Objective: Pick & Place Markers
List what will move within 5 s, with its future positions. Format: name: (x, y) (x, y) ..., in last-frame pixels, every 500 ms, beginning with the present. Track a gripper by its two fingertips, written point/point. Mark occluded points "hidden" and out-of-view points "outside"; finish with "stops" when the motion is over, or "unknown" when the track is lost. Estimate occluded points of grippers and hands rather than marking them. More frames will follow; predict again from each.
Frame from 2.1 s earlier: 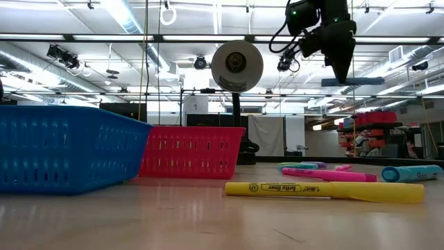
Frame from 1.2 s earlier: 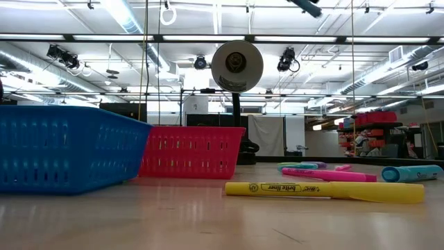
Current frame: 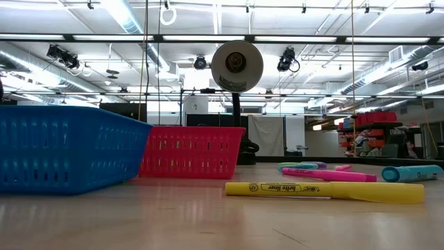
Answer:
robot's left gripper: outside outside outside outside outside outside outside outside outside outside (71, 30)/(61, 20)

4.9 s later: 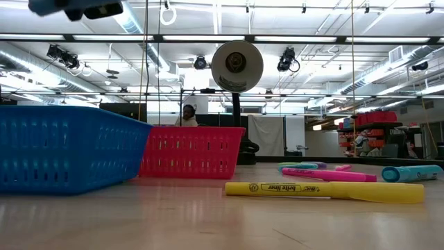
light blue marker: (78, 0) (61, 44) hidden hidden hidden hidden hidden hidden hidden hidden hidden
robot's left gripper: (72, 19)/(62, 9) (52, 66)/(40, 57) (39, 109)/(24, 103) (20, 151)/(3, 148) (13, 159)/outside (36, 145)/outside (101, 84)/(86, 60) outside outside stops

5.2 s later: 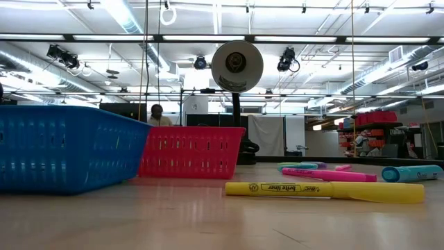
teal marker: (412, 174) (412, 174) (412, 174) (412, 174) (412, 174) (412, 174) (412, 174) (412, 174) (412, 174) (407, 172) (371, 134)
robot's right gripper: outside outside outside outside/(354, 6) (404, 41)/(368, 57) (425, 90)/(382, 99) (435, 138)/(389, 140) outside/(401, 168) outside/(405, 179) (430, 182)/(418, 181) (391, 138)/(383, 138)

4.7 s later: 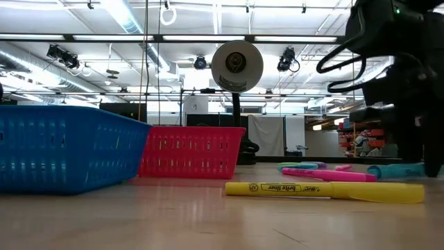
teal marker: (403, 172) (349, 108) (320, 45) (302, 6) hidden hidden hidden hidden hidden hidden hidden
robot's right gripper: (427, 175)/(416, 174) (366, 118)/(360, 119) (335, 66)/(331, 69) outside outside outside outside outside outside outside outside

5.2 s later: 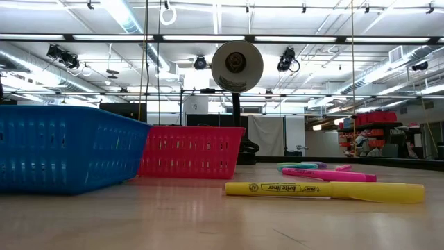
teal marker: hidden hidden hidden hidden hidden (55, 28) (61, 76) hidden hidden hidden hidden
robot's left gripper: outside outside outside outside outside (70, 40)/(62, 33) (74, 89)/(65, 85) (56, 134)/(44, 133) (65, 146)/(46, 145) (71, 146)/(34, 145) (127, 75)/(112, 59)

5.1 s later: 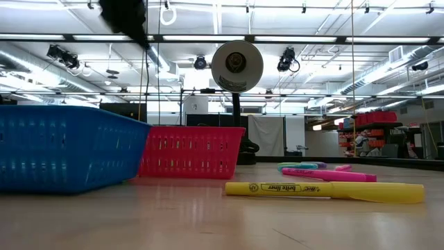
robot's left gripper: (152, 42)/(147, 21) outside outside outside outside outside outside stops
robot's right gripper: outside outside outside outside outside outside outside outside/(426, 19) outside/(440, 89) outside outside

